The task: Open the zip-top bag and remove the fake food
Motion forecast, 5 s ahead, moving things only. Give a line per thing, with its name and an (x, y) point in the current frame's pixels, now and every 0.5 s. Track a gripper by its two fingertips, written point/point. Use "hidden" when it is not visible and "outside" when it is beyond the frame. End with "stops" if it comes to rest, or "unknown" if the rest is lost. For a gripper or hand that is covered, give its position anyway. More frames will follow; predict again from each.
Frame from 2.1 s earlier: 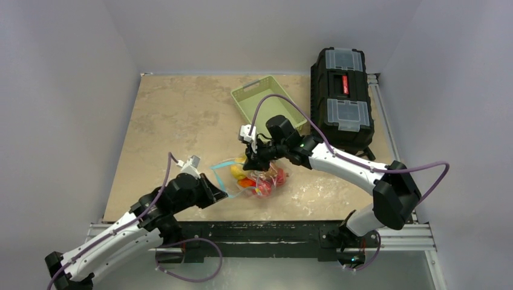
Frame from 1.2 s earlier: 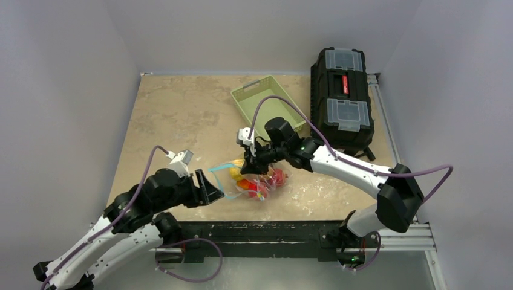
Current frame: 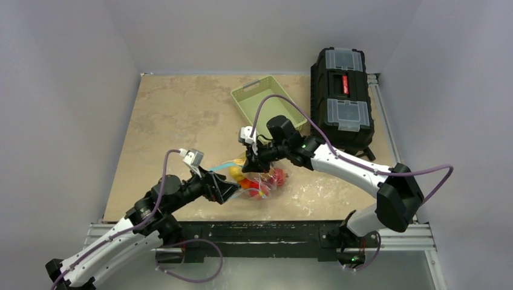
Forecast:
robot's left gripper: (226, 177)/(240, 185) (229, 175)/(242, 184) (230, 176)/(244, 184) (230, 176)/(244, 184) (229, 179)/(245, 186) (226, 171)/(243, 176) (231, 166)/(247, 174) stops
robot's right gripper: (243, 171)/(243, 171) (243, 171)/(243, 171) (243, 171)/(243, 171) (243, 172)/(243, 172) (243, 172)/(243, 172) (243, 169)/(243, 169) (243, 172)/(243, 172) (255, 172)/(253, 162) (253, 156)/(254, 146) (254, 155)/(254, 145) (250, 147)/(250, 140)

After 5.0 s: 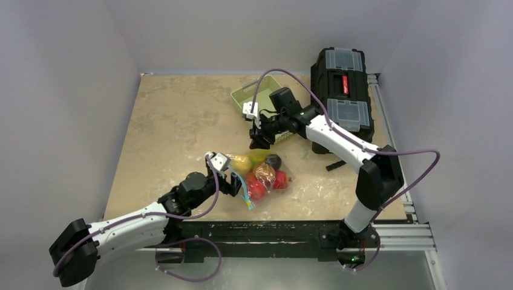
yellow fake pear: (240, 164) (240, 165) (239, 166) (238, 168) (236, 171) hidden hidden hidden (232, 181) hidden hidden
robot's left gripper: (231, 165)/(245, 176) (231, 167)/(242, 174) (226, 166)/(241, 175) (229, 163)/(244, 171) (227, 166)/(242, 174) (228, 168)/(241, 175) (228, 171)/(241, 178) (228, 174)/(243, 181) (226, 177)/(243, 185) stops
robot's right gripper: (250, 147)/(250, 140) (247, 149)/(247, 145) (243, 152)/(243, 150) (241, 160)/(242, 158) (239, 169)/(239, 168) (240, 169)/(240, 167) (246, 159)/(245, 149) (252, 171)/(250, 161) (250, 168)/(250, 168) (250, 168)/(250, 168) (259, 159)/(259, 159)

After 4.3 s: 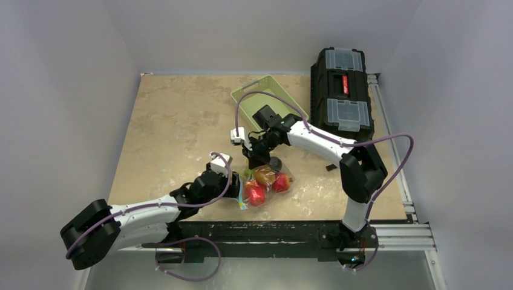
yellow fake pear: hidden hidden (232, 182) (231, 183) (230, 184) (227, 185) (224, 185) (221, 184) (219, 182) (218, 176) (222, 168)
robot's left gripper: (227, 177)/(242, 183) (226, 176)/(240, 183) (225, 180)/(239, 187) (223, 182)/(236, 189) (222, 183)/(235, 191) (219, 183)/(232, 191) (216, 184)/(229, 191) (212, 185)/(226, 192) (209, 182)/(223, 188) (209, 176)/(224, 182) (212, 169)/(227, 175)
robot's right gripper: (250, 168)/(250, 168) (255, 162)/(255, 162) (264, 159)/(264, 159) (267, 158)/(267, 158) (268, 159)/(268, 159) (268, 159)/(268, 159) (269, 159)/(269, 159) (269, 159)/(269, 159) (269, 159)/(269, 159) (269, 160)/(269, 159) (269, 164)/(268, 156)

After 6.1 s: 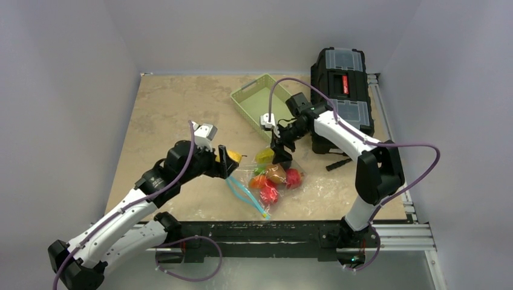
yellow fake pear: (232, 157) (236, 152) (239, 149) (246, 138) (255, 119) (259, 121) (263, 124) (268, 126) (272, 129) (276, 129) (279, 123)
robot's left gripper: (222, 159)/(237, 164) (227, 154)/(241, 158) (230, 151)/(243, 154) (235, 143)/(249, 146) (246, 123)/(259, 123) (257, 112)/(269, 109) (261, 114)/(273, 109) (262, 115)/(274, 110) (262, 111)/(276, 106) (254, 111)/(271, 109) (217, 127)/(238, 131)

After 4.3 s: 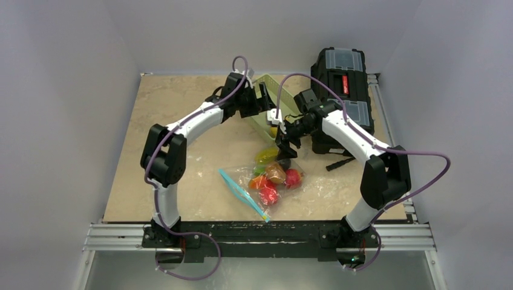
yellow fake pear: (275, 131) (278, 125) (281, 119) stops
robot's left gripper: (260, 111)/(276, 107) (222, 112)/(243, 116) (213, 150)/(232, 157) (218, 178)/(234, 185) (236, 191)/(243, 196) (242, 190)/(249, 195) (230, 182)/(241, 190) (210, 186)/(218, 187) (207, 186)/(213, 186) (215, 185)/(221, 185) (230, 186)/(235, 188)
robot's right gripper: (277, 158)/(276, 144) (277, 159)/(274, 144) (280, 170)/(274, 152) (281, 172)/(274, 154) (279, 173)/(272, 156) (270, 183)/(262, 167) (262, 186)/(255, 170) (243, 195)/(243, 173) (236, 200)/(237, 181) (239, 183)/(240, 178) (243, 171)/(243, 171)

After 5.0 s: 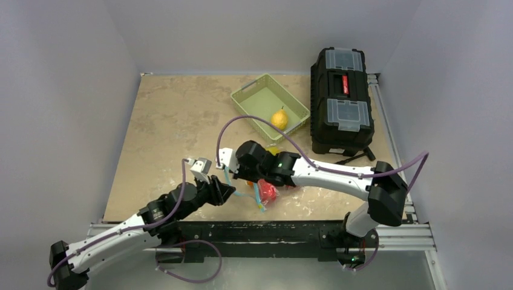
robot's left gripper: (230, 186)/(235, 188) (236, 181)/(238, 182) (210, 177)/(217, 177) (203, 182)/(211, 182) (202, 181)/(211, 181) (209, 181)/(219, 182) (232, 179)/(243, 185) (236, 177)/(247, 183) (241, 174)/(253, 180) (242, 177)/(254, 181) (249, 176)/(259, 178)
robot's right gripper: (243, 171)/(243, 171) (242, 172)/(242, 172) (234, 198)/(237, 177) (237, 186)/(240, 169) (237, 190)/(237, 182) (239, 179)/(239, 179) (242, 172)/(242, 172) stops

